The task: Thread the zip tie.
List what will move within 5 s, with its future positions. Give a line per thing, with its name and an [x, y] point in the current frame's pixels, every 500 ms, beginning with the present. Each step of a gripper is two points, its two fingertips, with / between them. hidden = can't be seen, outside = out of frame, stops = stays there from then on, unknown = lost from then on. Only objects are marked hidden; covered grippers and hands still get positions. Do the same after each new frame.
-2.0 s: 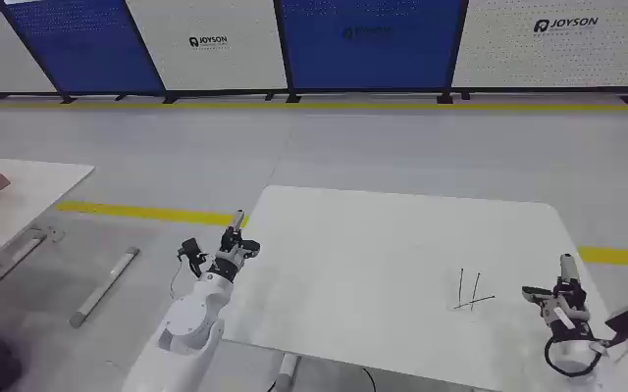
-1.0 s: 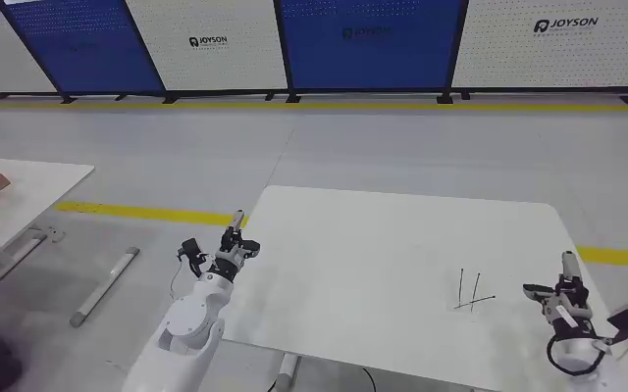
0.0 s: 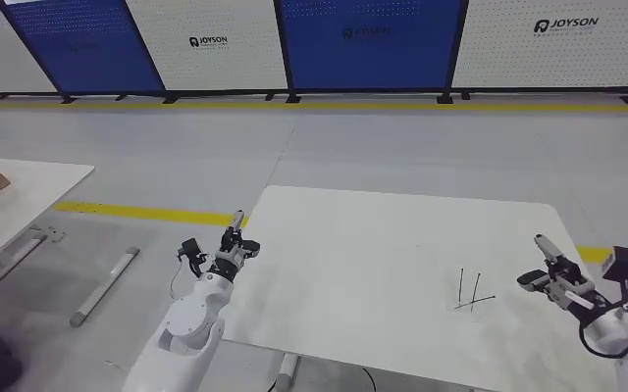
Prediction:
black zip tie: [474, 303] [474, 303] [474, 303] [474, 303] [474, 303] [474, 303] [474, 303] [477, 301] [479, 300] [477, 286] [472, 270]
robot's right gripper: [538, 236]/[522, 274] [492, 268]/[508, 299] [491, 271]/[508, 301] [483, 277]/[508, 303] [478, 275]/[503, 301] [480, 283]/[497, 301] [482, 288]/[494, 301] [484, 290]/[492, 300] [490, 295]/[490, 295] [507, 287]/[507, 287] [505, 281]/[505, 281]

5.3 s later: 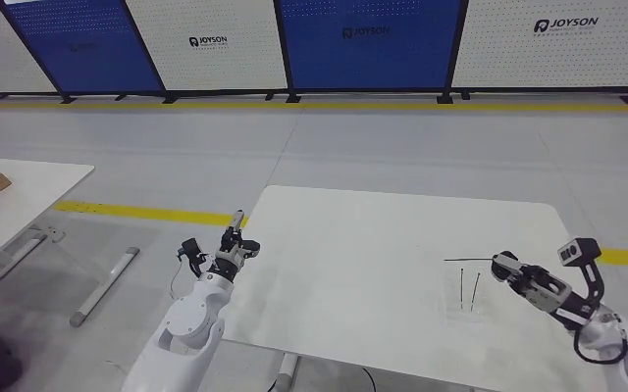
black zip tie: [470, 260] [456, 260] [449, 259] [446, 258] [413, 262] [399, 266] [393, 269] [389, 271] stops
robot's left gripper: [252, 243]/[239, 210] [252, 243]/[239, 210] [312, 268]/[318, 242] [316, 268]/[324, 244] [349, 273]/[362, 251] [357, 282]/[374, 261] [375, 288]/[391, 267] [380, 282]/[391, 257] [383, 281]/[394, 257] [384, 276]/[393, 257] [392, 267]/[392, 267]
robot's right gripper: [492, 257]/[492, 257] [470, 258]/[470, 258] [470, 258]/[470, 258] [464, 256]/[463, 256] [419, 262]/[419, 262] [419, 260]/[419, 260] [407, 267]/[407, 267] [402, 269]/[402, 269] stops

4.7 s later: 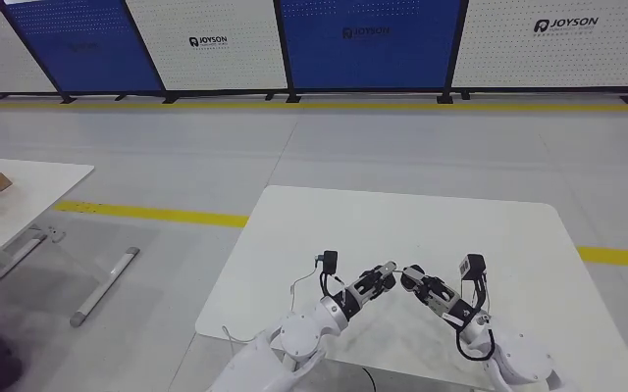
black zip tie: [389, 271] [388, 271] [369, 270] [365, 276] [360, 263] [354, 254] [334, 236] [332, 228] [351, 256] [355, 268] [361, 271]
robot's left gripper: [389, 272]/[395, 261] [393, 268]/[393, 268] [376, 266]/[376, 266] [366, 276]/[366, 276] [373, 259]/[373, 259] [360, 245]/[360, 245] [336, 223]/[335, 223] [334, 213]/[333, 213] [362, 253]/[362, 253] [364, 262]/[364, 261] [369, 251]/[369, 251]
robot's right gripper: [402, 269]/[402, 269] [402, 269]/[402, 269] [426, 260]/[412, 281] [458, 260]/[432, 283] stops

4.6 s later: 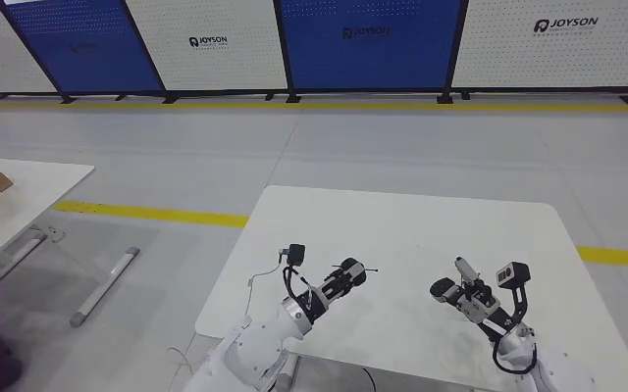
black zip tie: [355, 269] [362, 272] [369, 276] [376, 279] stops
robot's left gripper: [362, 263]/[363, 263] [364, 241]/[364, 241] [361, 253]/[361, 253] [384, 274]/[384, 274] stops
robot's right gripper: [458, 260]/[433, 283] [458, 260]/[433, 283] [458, 260]/[433, 283] [458, 260]/[433, 283] [476, 255]/[453, 274] [471, 254]/[470, 277] [454, 270]/[480, 284] [451, 270]/[487, 281] [440, 280]/[481, 291] [438, 278]/[480, 286] [441, 274]/[489, 283]

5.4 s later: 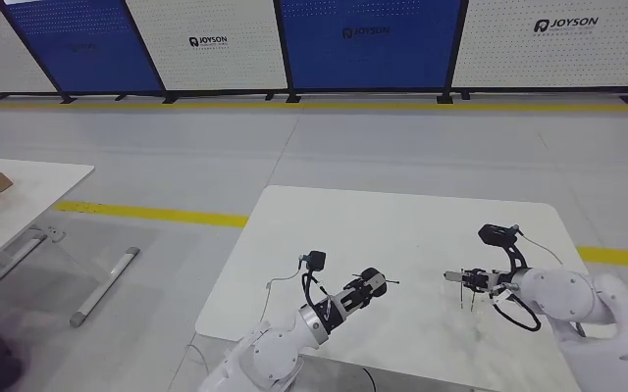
black zip tie: [461, 288] [461, 288] [461, 288] [461, 288] [461, 288] [459, 288] [465, 283] [479, 279] [478, 278] [465, 266] [464, 262]
robot's right gripper: [443, 277]/[491, 284] [454, 280]/[476, 284] [450, 284]/[471, 288] [450, 285]/[467, 288] [448, 287]/[463, 290] [454, 289]/[455, 289] [461, 285]/[461, 285] [478, 278]/[478, 278] [473, 281]/[474, 281] [460, 263]/[461, 263] [462, 252]/[462, 252]

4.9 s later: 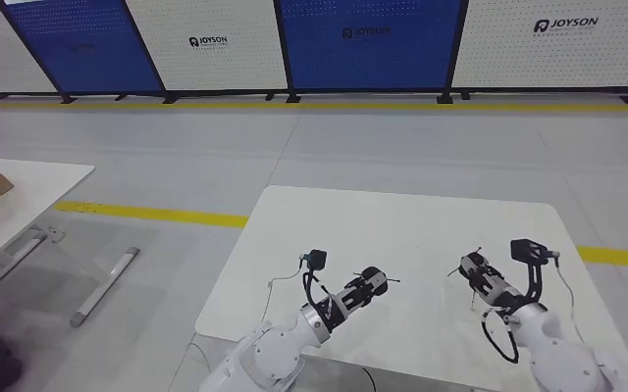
black zip tie: [377, 277] [381, 265] [386, 266] [388, 267] stops
black zip tie: [465, 262] [460, 264] [452, 263] [444, 262] [441, 262] [440, 261] [437, 261] stops
robot's left gripper: [384, 272]/[385, 272] [387, 260]/[387, 259] [394, 261]/[394, 261] stops
robot's right gripper: [459, 258]/[460, 258] [455, 259]/[456, 259] [448, 255]/[448, 255] [446, 255]/[446, 255] [436, 256]/[436, 256] [436, 256]/[436, 256] [433, 256]/[433, 256] [427, 257]/[428, 257] stops

